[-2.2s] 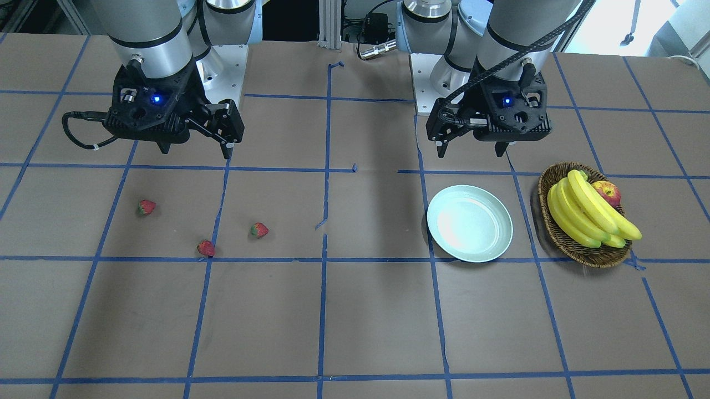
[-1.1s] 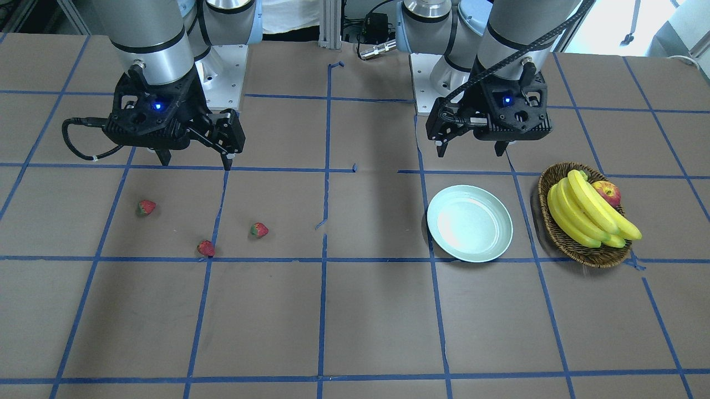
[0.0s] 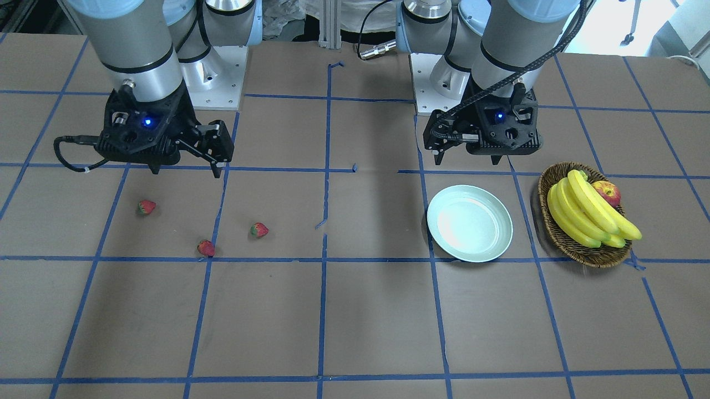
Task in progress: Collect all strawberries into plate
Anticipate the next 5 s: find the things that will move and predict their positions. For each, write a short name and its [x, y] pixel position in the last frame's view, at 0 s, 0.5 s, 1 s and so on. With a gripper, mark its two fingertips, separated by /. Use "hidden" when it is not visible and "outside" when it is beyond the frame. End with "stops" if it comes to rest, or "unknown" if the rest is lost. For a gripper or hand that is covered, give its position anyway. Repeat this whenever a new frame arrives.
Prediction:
red strawberry: [146, 207] [146, 207] [146, 207] [145, 208] [144, 209] [142, 211] [140, 213] [140, 214] [139, 216] [139, 217] [140, 225]
robot's left gripper: [491, 159]/[440, 159] [487, 163]/[437, 163] [478, 164]/[429, 164] [476, 167]/[426, 168] stops
robot's right gripper: [216, 172]/[160, 168] [169, 187]/[115, 188] [153, 194]/[107, 197] [169, 197]/[131, 203] [163, 196]/[128, 202] [148, 201]/[142, 202] [148, 202]/[142, 203] [148, 205]/[139, 206] [149, 208]/[132, 211] [149, 212]/[133, 214] [146, 220]/[133, 221]

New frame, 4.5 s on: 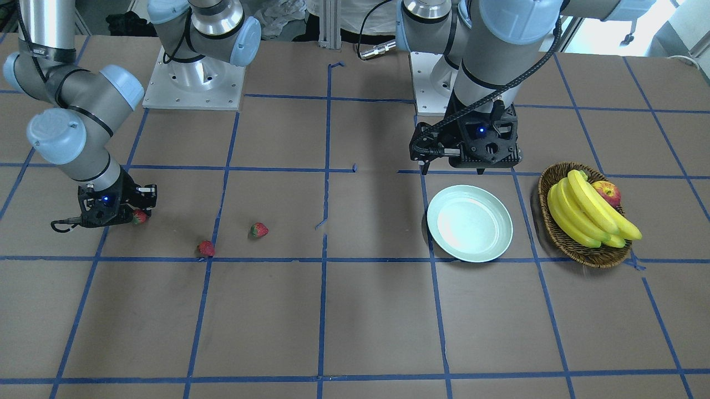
red strawberry: [139, 217] [140, 225] [209, 218] [286, 210] [343, 219] [353, 221] stops
red strawberry: [205, 248] [205, 248] [205, 248] [205, 248] [205, 248] [205, 248] [205, 248] [205, 248] [205, 249] [205, 251] [219, 255]
robot's right gripper: [149, 212]/[133, 215] [147, 221]/[134, 222] [223, 222]/[210, 221] [320, 205]/[308, 204] [357, 211]/[344, 209] [339, 224]/[302, 217] [252, 246]/[211, 240] [222, 243]/[181, 240] [220, 242]/[191, 241] [210, 248]/[196, 247] [226, 254]/[212, 252]

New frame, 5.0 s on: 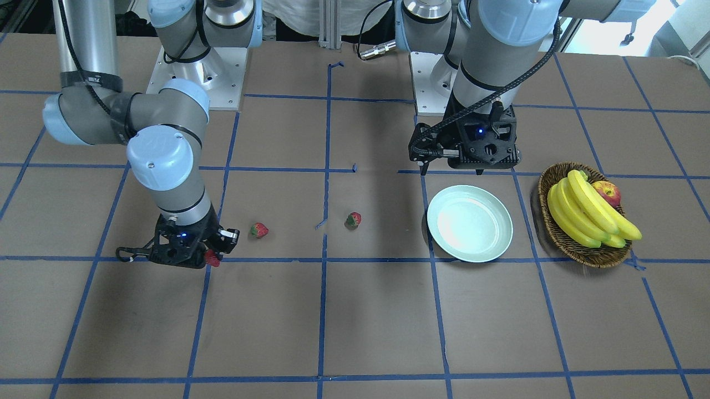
red strawberry: [211, 258] [296, 227] [332, 217] [336, 220] stops
robot's right gripper: [220, 254]/[205, 253] [310, 224]/[297, 220] [339, 208]/[327, 205] [348, 216]/[316, 209] [303, 240]/[265, 231] [279, 241]/[242, 233] [270, 238]/[250, 233] [268, 240]/[255, 237] [320, 236]/[307, 232] [375, 208]/[363, 204] [386, 209]/[366, 204]

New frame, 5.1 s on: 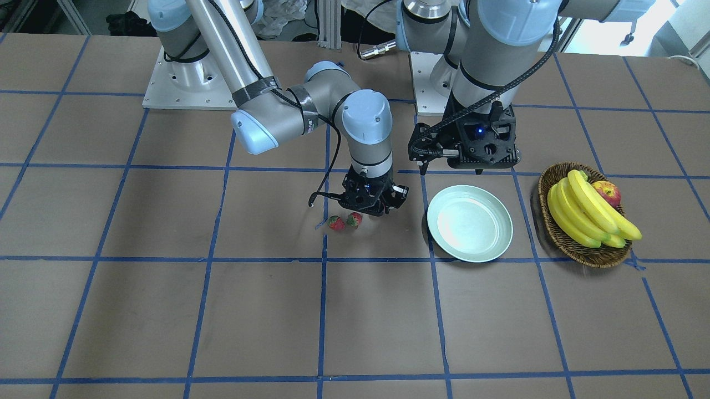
robot's left gripper: [475, 169]/[425, 169] [475, 169]/[426, 169] [476, 168]/[426, 169] [473, 169]/[424, 170] [464, 171]/[417, 174] [427, 182]/[384, 182] [415, 194]/[378, 192] [410, 203]/[376, 200] [403, 207]/[375, 205] [393, 210]/[380, 209] [425, 216]/[411, 214]
robot's right gripper: [386, 210]/[362, 205] [334, 219]/[295, 211] [237, 192]/[190, 188] [161, 158]/[105, 156] [164, 134]/[108, 128] [190, 141]/[136, 134] [187, 154]/[134, 147] stops

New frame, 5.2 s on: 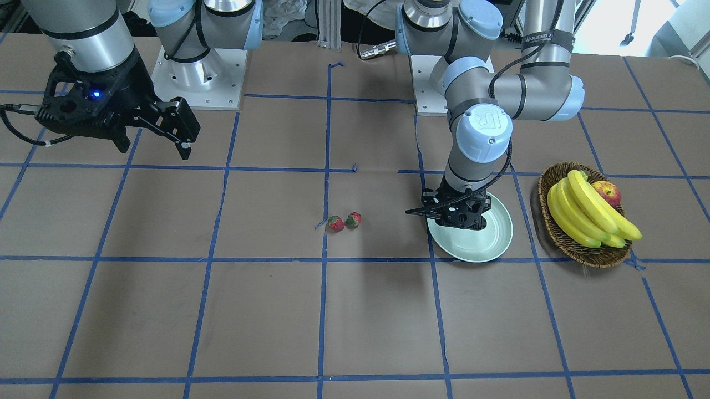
red strawberry: [354, 221] [354, 221] [354, 221] hidden hidden hidden hidden hidden hidden hidden [473, 242]
robot's left gripper: [451, 218]/[437, 216] [450, 211]/[420, 209] [395, 209]/[359, 208] [378, 212]/[345, 210] [376, 216]/[346, 214] [371, 219]/[348, 218] [371, 221]/[358, 220] [445, 226]/[432, 224] [486, 221]/[472, 218] [454, 220]/[416, 220] [371, 216]/[333, 220]

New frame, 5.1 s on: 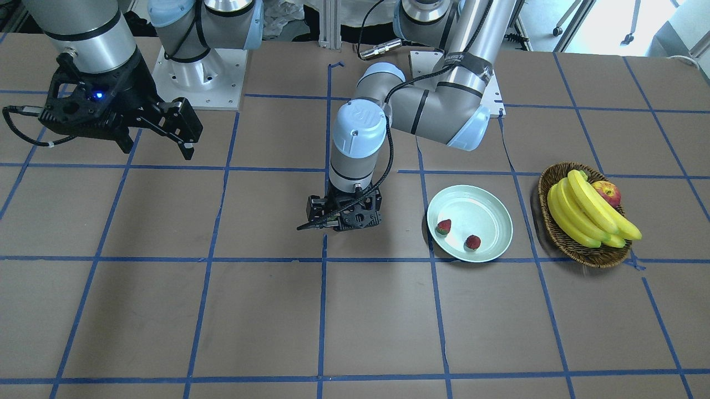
robot's left gripper: [363, 216]/[326, 221] [352, 219]/[319, 226] [345, 224]/[332, 227] [385, 234]/[371, 236] [457, 232]/[443, 232] [475, 216]/[458, 216] [478, 215]/[434, 213] [498, 184]/[444, 179] [504, 172]/[449, 167] [500, 161]/[446, 157] [495, 164]/[442, 163]
robot's right gripper: [189, 155]/[133, 150] [189, 155]/[133, 149] [188, 155]/[133, 149] [188, 155]/[132, 149] [186, 156]/[131, 149] [186, 155]/[131, 149] [187, 155]/[131, 149] [187, 155]/[132, 149] [193, 154]/[139, 148] [191, 158]/[136, 151] [212, 150]/[155, 145]

